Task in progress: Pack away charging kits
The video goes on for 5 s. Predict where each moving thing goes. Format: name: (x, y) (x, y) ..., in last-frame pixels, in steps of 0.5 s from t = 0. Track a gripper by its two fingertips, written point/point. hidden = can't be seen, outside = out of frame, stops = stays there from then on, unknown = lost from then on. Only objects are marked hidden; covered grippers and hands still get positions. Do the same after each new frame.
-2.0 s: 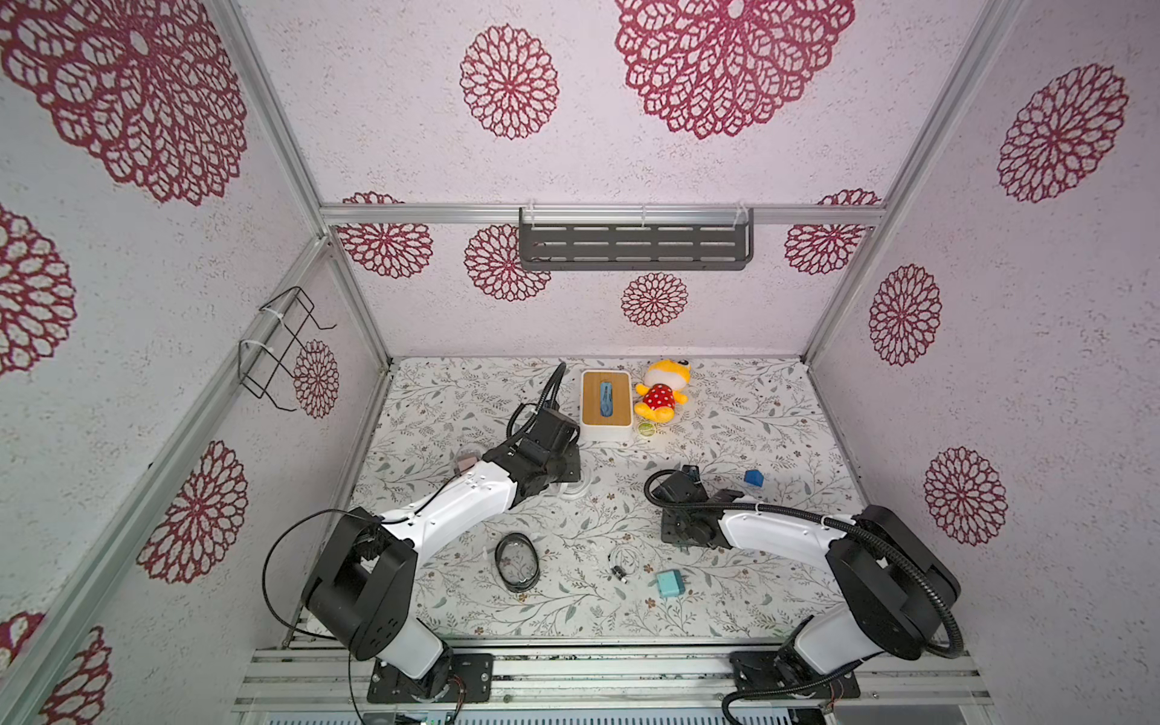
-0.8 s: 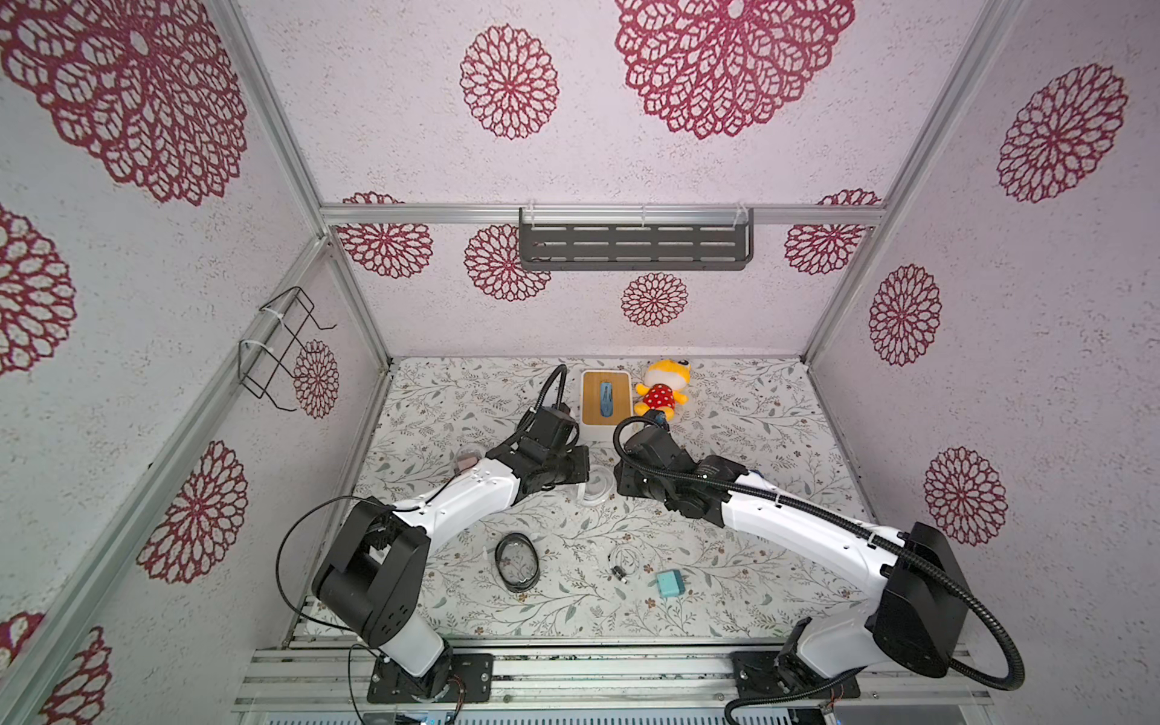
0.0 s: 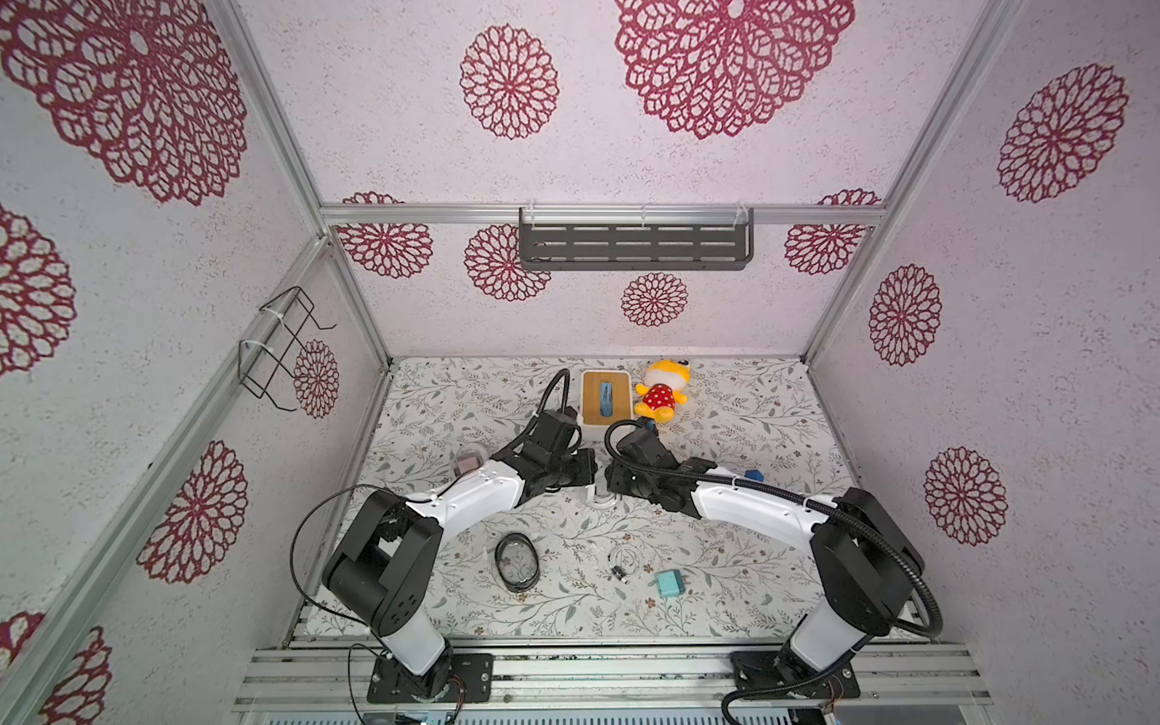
clear pouch with coiled white cable: (604, 491) (607, 493) (614, 491) (617, 491) (618, 490) (618, 489) (618, 489) (618, 489) (623, 491) (630, 488) (637, 485)
robot's left gripper: (594, 468)/(596, 468) (601, 469)/(603, 469) (606, 472)/(608, 471) (611, 471)/(612, 471) (611, 470)/(613, 470) (609, 468)/(611, 468) (580, 473)/(616, 464) (529, 446)/(569, 429) (542, 466)/(579, 453) (568, 473)/(601, 461) (590, 476)/(618, 462)
robot's right gripper: (607, 473)/(625, 477) (601, 481)/(618, 486) (606, 478)/(622, 484) (610, 475)/(626, 482) (611, 474)/(631, 482) (616, 466)/(641, 476) (644, 464)/(671, 475) (619, 467)/(644, 473) (639, 491)/(649, 493) stops

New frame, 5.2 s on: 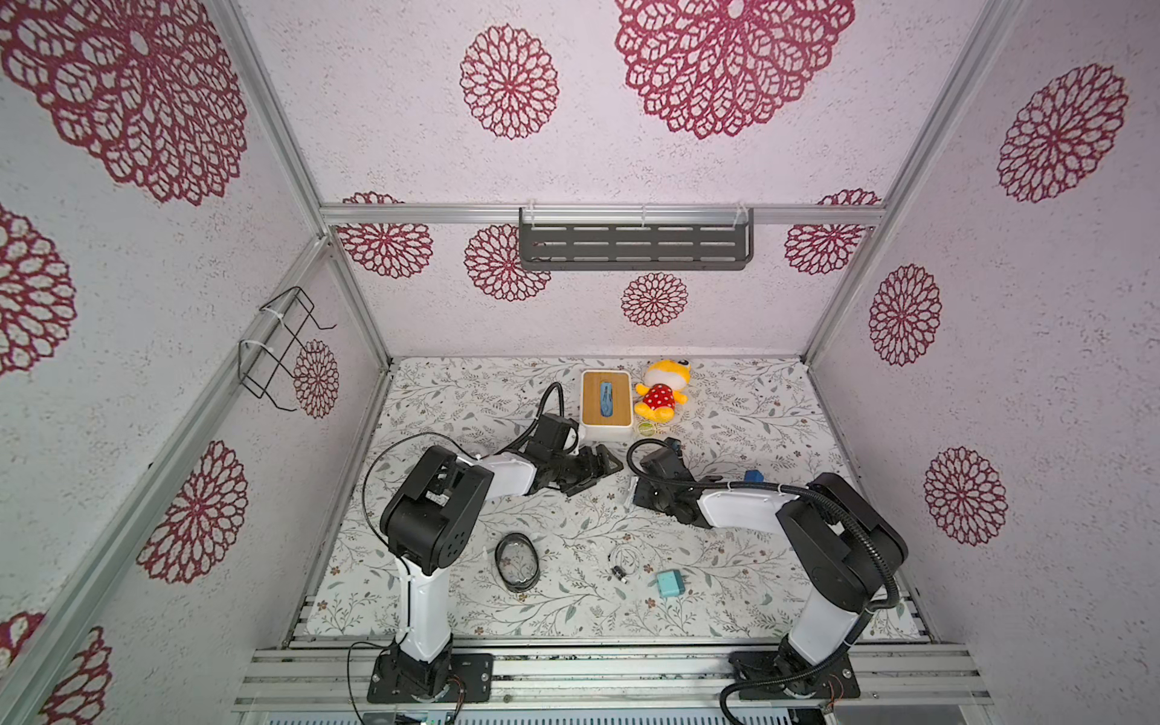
clear pouch with coiled white cable: (640, 484) (645, 482) (650, 479) (654, 477) hidden hidden hidden hidden hidden (495, 430) (499, 439)
robot's left gripper: (596, 482)/(623, 467) (600, 484)/(628, 468) (579, 475)/(612, 460) (611, 454)/(656, 465) (597, 469)/(637, 482) (604, 472)/(640, 483) (607, 475)/(642, 486) (613, 478)/(632, 483) (576, 472)/(591, 470) (508, 433)/(522, 431) (512, 441)/(524, 439)
robot's right gripper: (644, 491)/(646, 492) (641, 490)/(647, 492) (654, 493)/(663, 496) (679, 492)/(690, 497) (677, 493)/(689, 498) (675, 494)/(686, 499) (671, 496)/(683, 501) (670, 497)/(681, 502) (641, 485)/(654, 488) (536, 535)/(549, 518) (514, 510)/(522, 500)

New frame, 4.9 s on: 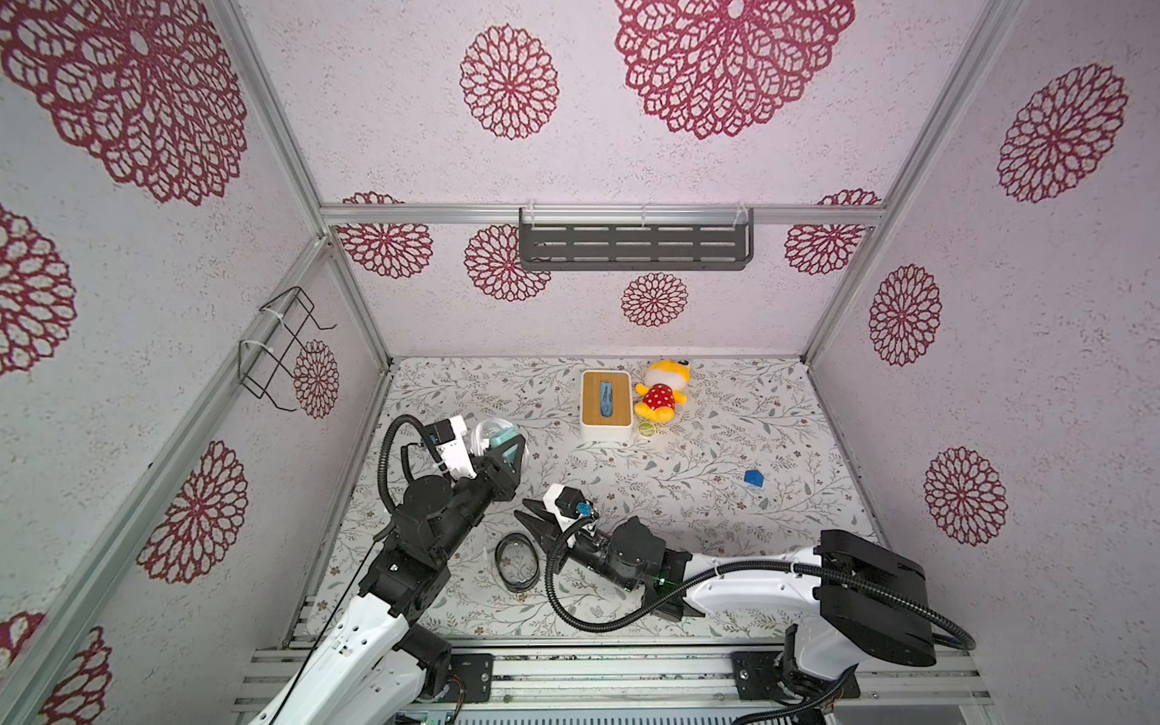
clear pouch with coiled white cable: (497, 439) (504, 440) (507, 440) (507, 440) (508, 439) (509, 438) (508, 435) (507, 435) (507, 435) (509, 442) (520, 444)
teal charger cube: (504, 442) (511, 442) (517, 442) (517, 442) (517, 441) (517, 440) (517, 439) (515, 437) (515, 437) (517, 444) (527, 446)
robot's left gripper: (509, 440)/(523, 438) (517, 439)/(529, 438) (523, 441)/(534, 440) (525, 440)/(536, 440) (525, 440)/(536, 439) (527, 439)/(538, 438) (526, 436)/(537, 436) (525, 435)/(536, 434) (524, 434)/(535, 434) (522, 441)/(533, 440) (533, 444)/(544, 443)
robot's right gripper: (515, 513)/(522, 503) (510, 507)/(517, 497) (509, 494)/(517, 485) (513, 492)/(523, 480) (516, 490)/(526, 479) (515, 490)/(525, 478) (510, 486)/(515, 480) (510, 480)/(514, 475) (515, 473)/(516, 472) (533, 483)/(535, 481) (553, 459)/(554, 458)

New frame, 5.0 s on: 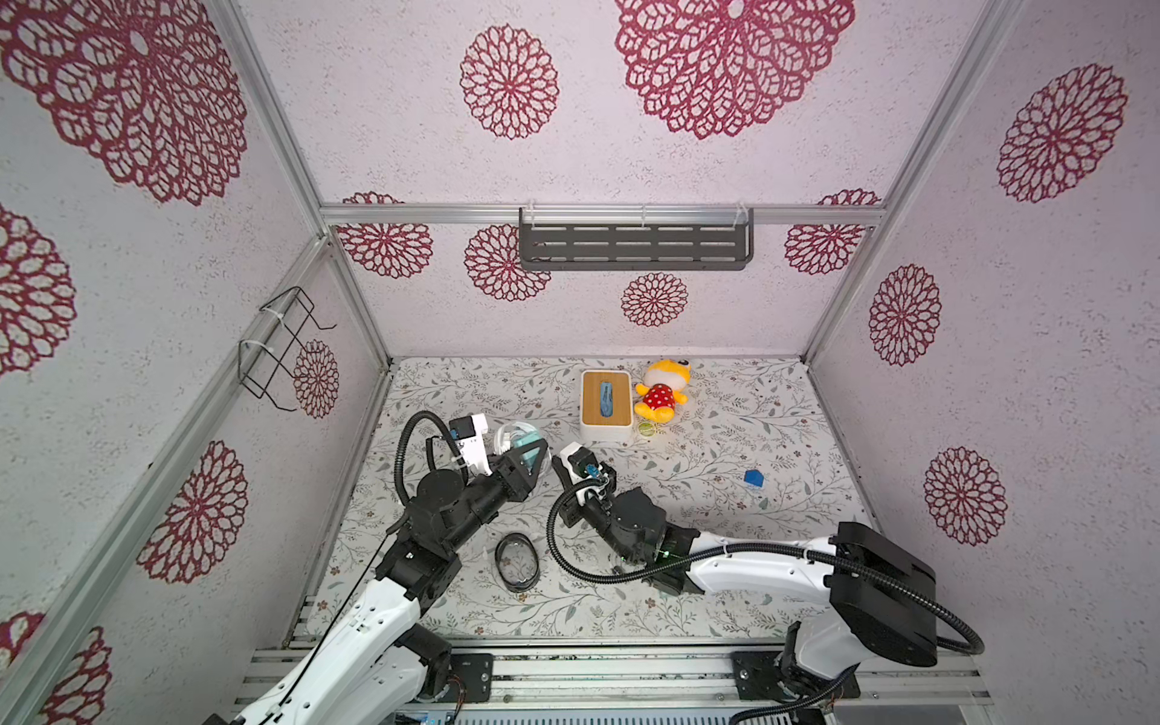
clear pouch with coiled white cable: (520, 444) (537, 434) (549, 425) (553, 414) (560, 414) (578, 417) (587, 420) (584, 422) (576, 429) (573, 439) (569, 449)
teal charger cube: (527, 446) (544, 437) (558, 429) (562, 420) (570, 420) (587, 426) (594, 431) (585, 437) (578, 444) (574, 454) (569, 463)
robot's left gripper: (533, 444)/(544, 443) (553, 439)/(564, 438) (568, 430)/(578, 431) (572, 417)/(582, 419) (575, 418)/(584, 420) (590, 440)/(603, 448) (596, 435)/(616, 450) (583, 425)/(600, 434) (580, 424)/(591, 429) (578, 434)/(588, 435) (572, 456)/(583, 456)
robot's right gripper: (553, 459)/(554, 458) (567, 445)/(568, 444) (575, 420)/(576, 419) (574, 399)/(576, 398) (576, 397)/(578, 396) (599, 408)/(600, 407) (603, 414)/(604, 413) (600, 422)/(602, 422) (594, 428)/(595, 428) stops

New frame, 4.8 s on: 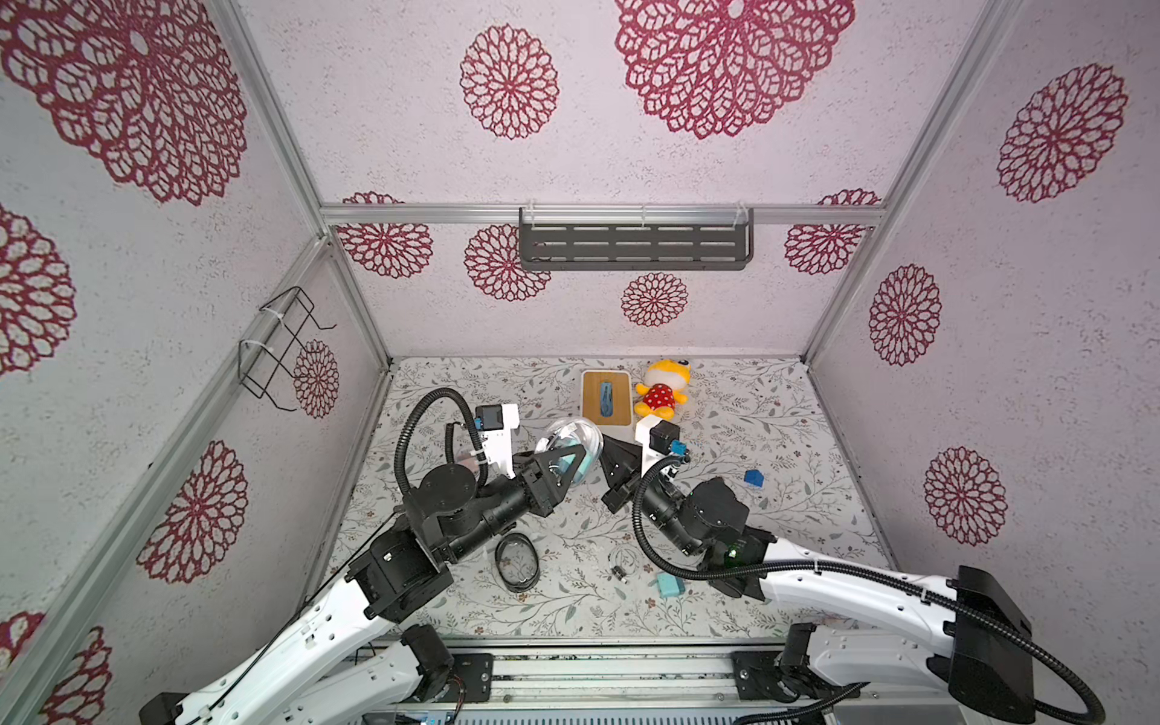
clear pouch with coiled white cable: (571, 446) (565, 454) (562, 462) (566, 475) (569, 487) (569, 498) (576, 498) (562, 468) (548, 431) (543, 426) (530, 423)
teal charger cube: (571, 460) (565, 469) (561, 476) (565, 488) (569, 499) (567, 511) (578, 509) (565, 478) (549, 439) (541, 437) (531, 436)
robot's left gripper: (574, 451)/(585, 452) (567, 460)/(579, 461) (564, 469)/(578, 472) (564, 484)/(579, 489) (568, 489)/(583, 494) (566, 503)/(580, 508) (575, 496)/(595, 504) (551, 467)/(588, 481) (510, 459)/(546, 477) (499, 425)/(523, 436) (511, 416)/(511, 440)
robot's right gripper: (593, 434)/(594, 433) (587, 439)/(588, 438) (586, 444)/(587, 442) (591, 460)/(592, 459) (590, 456)/(590, 454) (595, 480)/(595, 478) (595, 473)/(595, 471) (581, 445)/(582, 443) (575, 416)/(576, 415) (567, 420)/(568, 418) (562, 409)/(563, 408)

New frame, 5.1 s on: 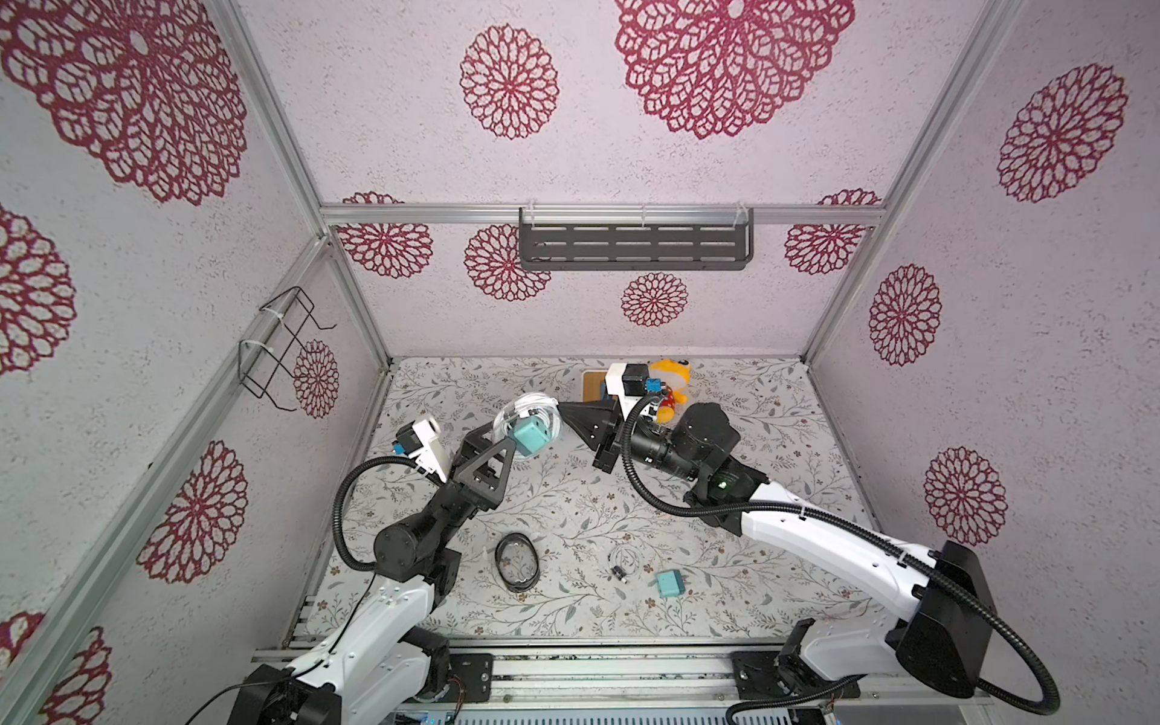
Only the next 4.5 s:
clear pouch with coiled white cable: (527, 422) (506, 423) (495, 429) (499, 435) (511, 452) (522, 469) (528, 476) (533, 480) (538, 477) hidden
teal charger cube: (529, 435) (508, 434) (497, 440) (500, 446) (512, 462) (524, 477) (528, 483) (533, 487) (540, 485) hidden
robot's left gripper: (512, 415)/(512, 440) (510, 414)/(509, 436) (503, 414)/(501, 429) (515, 417)/(515, 422) (532, 434)/(537, 434) (532, 464)/(540, 462) (535, 474)/(544, 473) (544, 478)/(553, 478) (549, 473)/(559, 473) (524, 459)/(534, 452)
robot's right gripper: (555, 410)/(556, 408) (542, 399)/(543, 398) (522, 416)/(523, 415) (533, 422)/(534, 421) (554, 432)/(555, 430) (556, 455)/(557, 454) (557, 467)/(558, 465) (558, 472)/(559, 470) (559, 457)/(560, 455) (586, 463)/(618, 421)

